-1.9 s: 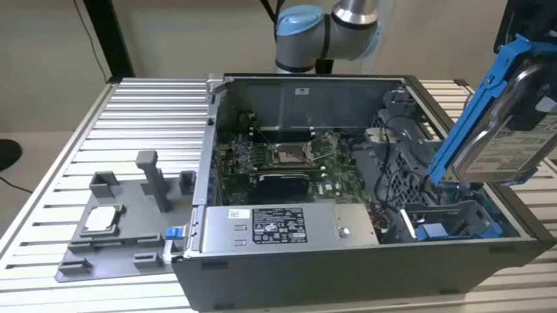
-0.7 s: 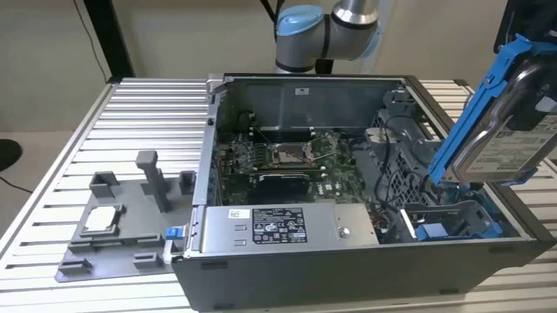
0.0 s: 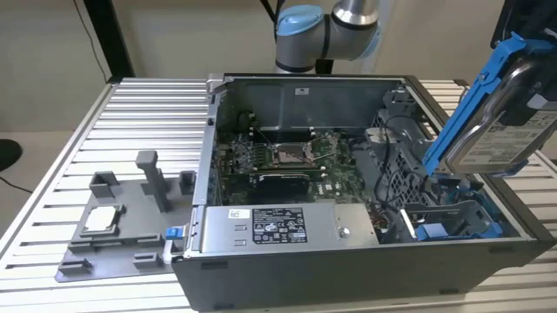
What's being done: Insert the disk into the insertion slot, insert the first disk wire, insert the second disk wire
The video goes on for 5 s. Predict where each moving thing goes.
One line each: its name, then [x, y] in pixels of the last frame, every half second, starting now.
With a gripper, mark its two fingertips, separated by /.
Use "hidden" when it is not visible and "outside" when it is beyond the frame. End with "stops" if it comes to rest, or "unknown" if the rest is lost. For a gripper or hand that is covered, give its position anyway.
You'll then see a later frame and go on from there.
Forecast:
hard disk in blue caddy: [507, 113] [508, 115] [510, 120] [511, 128] [506, 134] [501, 140] [497, 146] [492, 152] [488, 157] [485, 161] [481, 164]
gripper: [501, 111]/[501, 111] [502, 111]/[502, 111] [505, 117]/[505, 117] [506, 125]/[506, 125] [502, 134]/[502, 134] [498, 141]/[498, 141] [494, 145]/[494, 145] [491, 150]/[491, 150] [487, 155]/[487, 155] [484, 158]/[484, 158] [481, 161]/[481, 161]

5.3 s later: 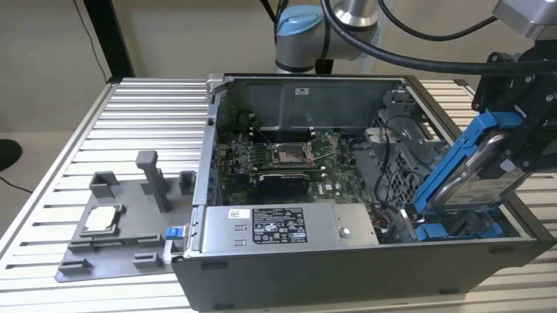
hard disk in blue caddy: [480, 166] [477, 169] [474, 173] [472, 175] [470, 177] [467, 179] [465, 181] [465, 180] [466, 180] [465, 182] [461, 188]
gripper: [479, 163]/[479, 163] [477, 166]/[477, 166] [474, 169]/[474, 169] [471, 172]/[471, 172] [469, 175]/[469, 175] [466, 179]/[466, 179] [465, 179]/[465, 179] [465, 178]/[465, 178] [465, 179]/[465, 179] [465, 181]/[465, 181] [463, 184]/[463, 184]

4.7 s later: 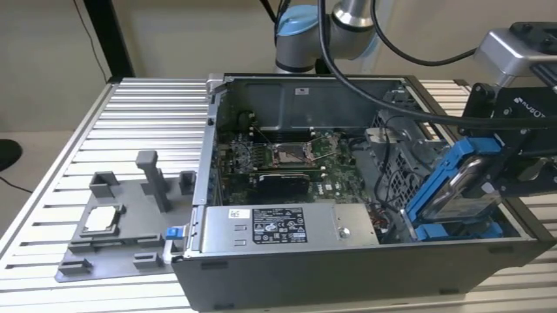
hard disk in blue caddy: [464, 183] [457, 193] [446, 207] [446, 208] [439, 220] [434, 228] stops
gripper: [464, 182]/[464, 182] [463, 184]/[463, 184] [463, 184]/[463, 184] [463, 184]/[463, 184] [456, 158]/[484, 201] [453, 147]/[493, 208] [451, 146]/[490, 206] [449, 145]/[486, 204] [448, 144]/[485, 201] stops

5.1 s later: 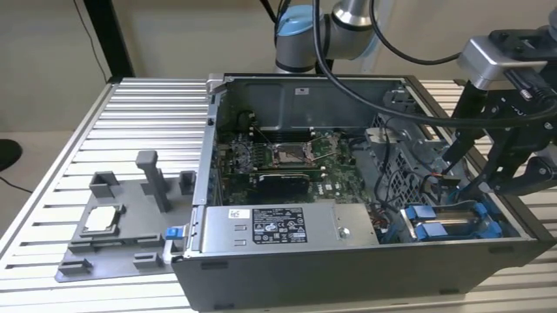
gripper: [449, 143]/[482, 199] [448, 143]/[482, 199] [448, 141]/[480, 196] [445, 138]/[476, 192] [441, 133]/[471, 185] [441, 132]/[470, 184] [442, 133]/[470, 184] [444, 133]/[469, 185] [446, 134]/[468, 186] stops

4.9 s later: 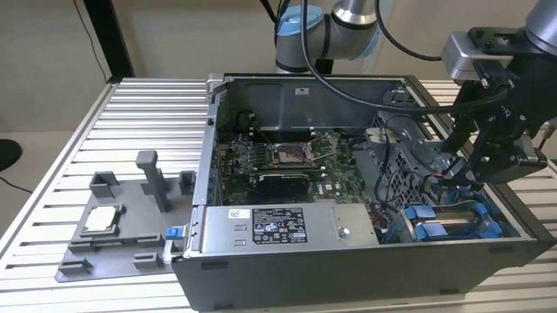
gripper: [447, 135]/[468, 187] [451, 136]/[472, 188] [450, 140]/[471, 192] [448, 143]/[469, 195] [448, 148]/[470, 199] [447, 150]/[470, 201] [444, 148]/[466, 198] stops

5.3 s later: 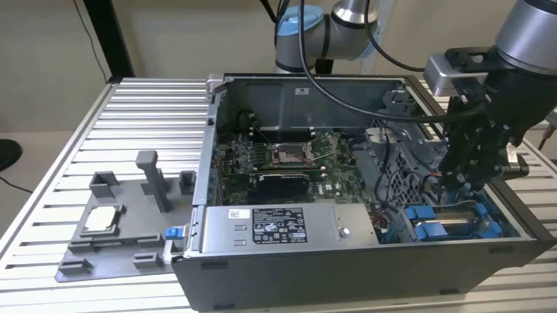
disk wire with black connector: [440, 182] [440, 181] [440, 180] [440, 180] [442, 180] [444, 183] [446, 185] [448, 188] [450, 190] stops
gripper: [449, 176]/[449, 176] [449, 176]/[449, 176] [449, 176]/[449, 176] [449, 175]/[449, 175] [451, 176]/[451, 176] [457, 179]/[457, 179] [458, 183]/[458, 183] [459, 186]/[459, 186] [464, 190]/[464, 190] stops

